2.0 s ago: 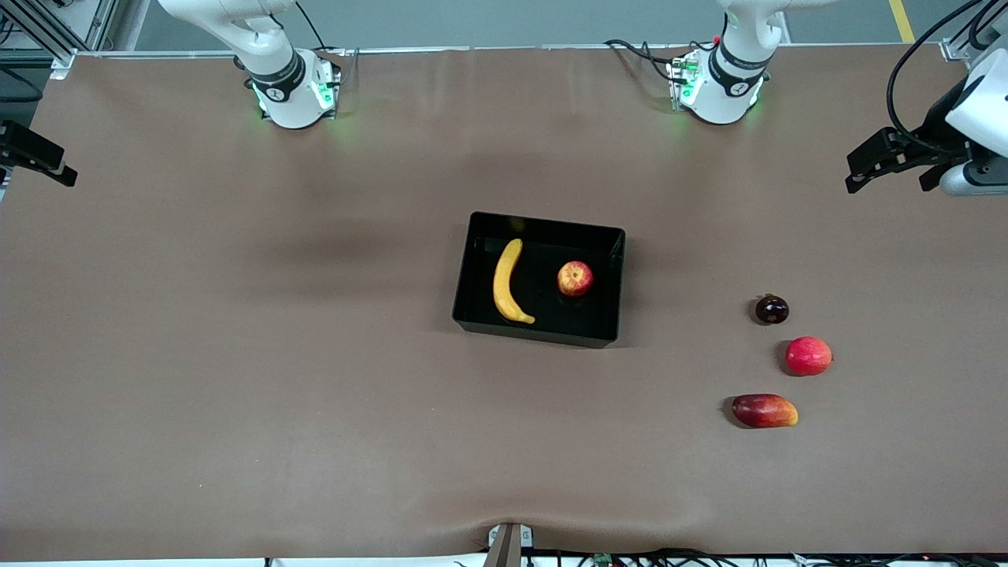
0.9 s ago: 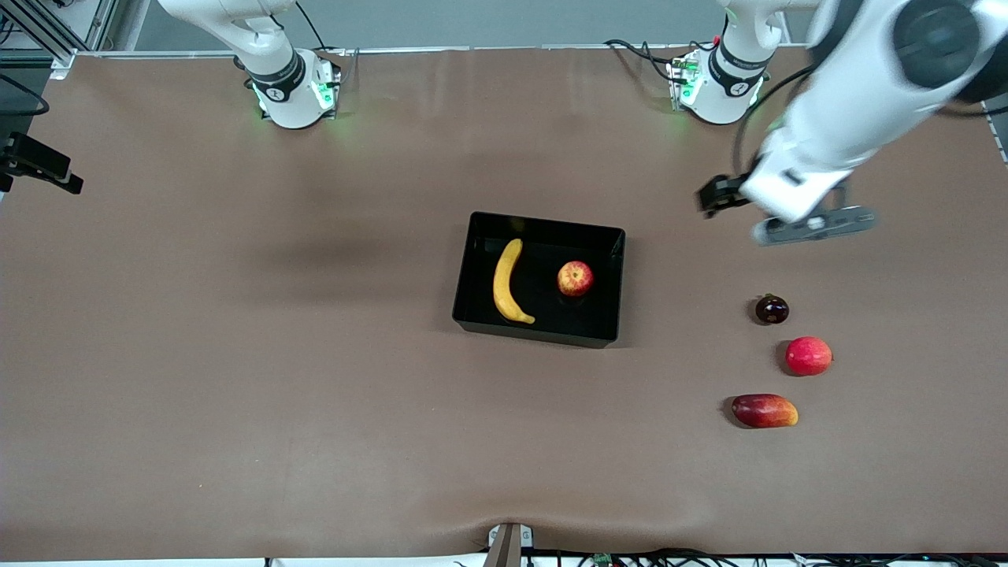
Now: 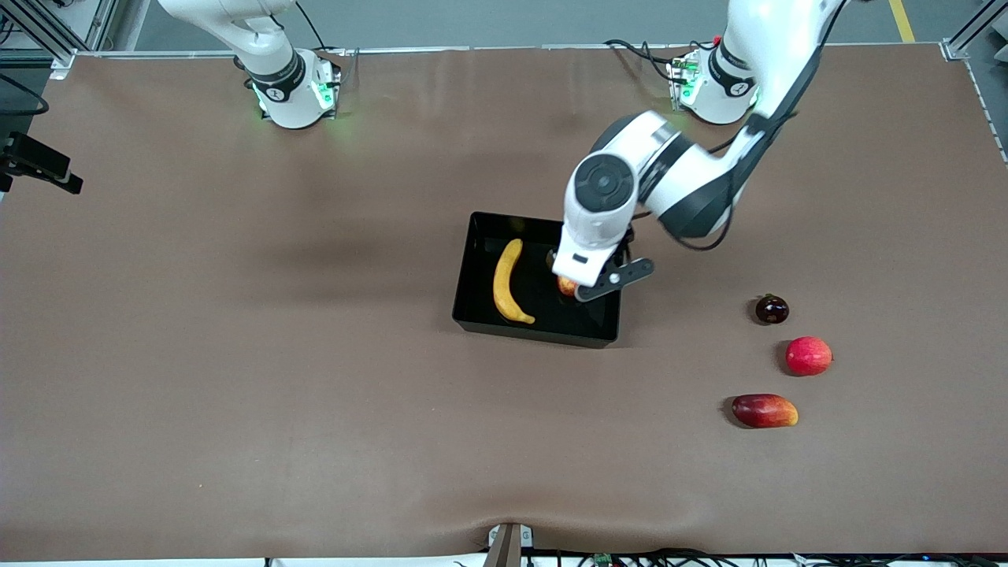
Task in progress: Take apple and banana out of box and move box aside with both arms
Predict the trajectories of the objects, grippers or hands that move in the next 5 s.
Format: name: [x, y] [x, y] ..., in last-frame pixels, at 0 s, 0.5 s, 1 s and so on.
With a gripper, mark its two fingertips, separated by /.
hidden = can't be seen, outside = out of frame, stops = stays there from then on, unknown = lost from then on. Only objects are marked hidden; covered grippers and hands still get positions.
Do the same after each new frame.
red-yellow apple: [575, 279] [577, 279] [578, 279] [581, 279] [613, 281] hidden [747, 358] [751, 361] stops
robot's left gripper: [566, 267]/[609, 249] [553, 283]/[591, 265] [556, 279]/[592, 263] [557, 279]/[585, 266] [580, 288]/[612, 269] [688, 322]/[722, 303] [723, 350]/[753, 334] [735, 362]/[764, 348] [734, 364]/[772, 346] [711, 356]/[752, 337] [599, 315]/[646, 306]

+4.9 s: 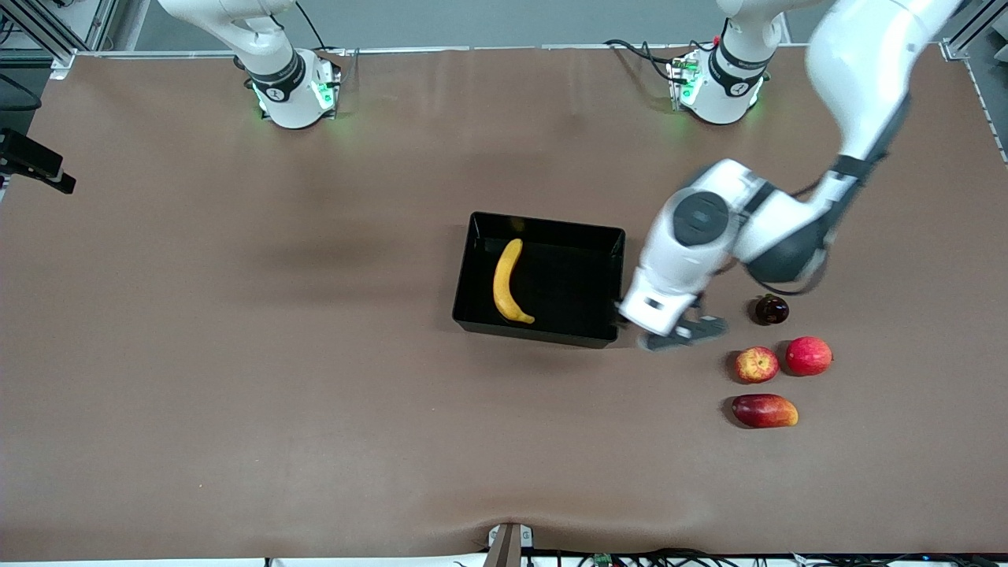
yellow banana: [509, 282] [509, 282] [509, 282] [509, 282] [508, 284] [510, 288] [552, 294] [655, 310] [709, 329] [717, 337] [713, 340]
robot's left gripper: [621, 324]/[667, 313] [527, 290]/[572, 289] [494, 294]/[536, 295] [486, 291]/[525, 293] [492, 294]/[508, 295] [493, 294]/[511, 296] [501, 292]/[520, 292] [622, 304]/[643, 305] [694, 325]/[713, 328] [701, 338]/[718, 342] [696, 339]/[713, 344]
robot's right gripper: [2, 185]/[70, 187] [2, 185]/[70, 188] [2, 185]/[70, 188] [3, 186]/[71, 188] [4, 189]/[71, 192] [6, 193]/[72, 196] [50, 223]/[111, 226] [164, 238]/[216, 234] [301, 262]/[352, 263] [406, 281]/[451, 282] [456, 276]/[489, 278]

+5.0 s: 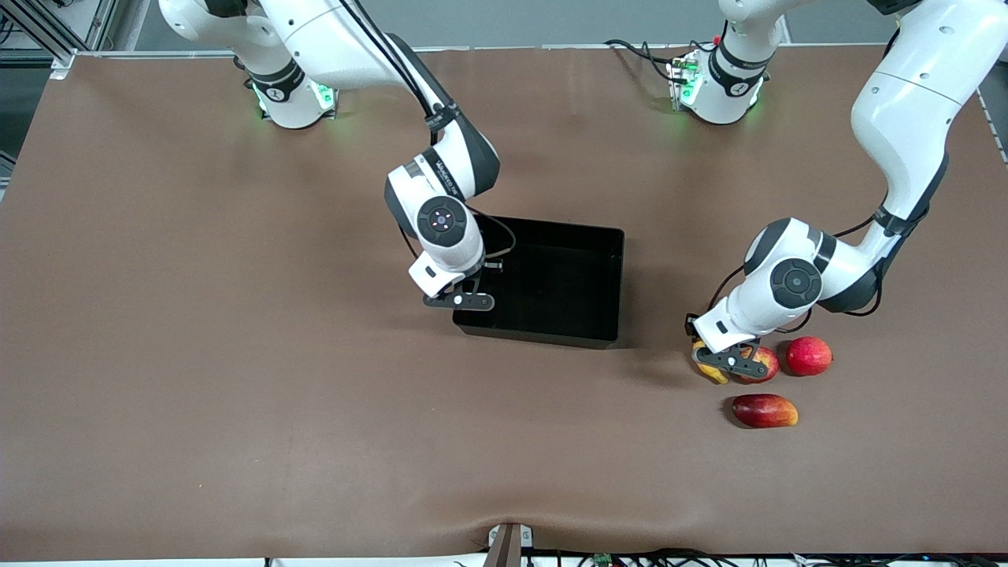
black box: [539, 282] [491, 285] [444, 288] [312, 294] [222, 288] stops
robot's left gripper: [696, 339]/[713, 344] [694, 341]/[728, 350] [758, 320]/[817, 326] [861, 273]/[931, 266] [863, 265]/[933, 257] [842, 242]/[908, 236] [823, 247]/[885, 242] [829, 260]/[889, 255] [837, 257]/[899, 251] [852, 227]/[924, 217] [838, 200]/[905, 190]
robot's right gripper: [456, 276]/[489, 278] [464, 282]/[466, 282] [376, 283]/[379, 283] [223, 293]/[226, 293] [139, 293]/[141, 293] [144, 293]/[153, 293] [79, 311]/[122, 304] [19, 327]/[84, 308] [4, 229]/[71, 218] [17, 159]/[89, 154] outside/[44, 167]

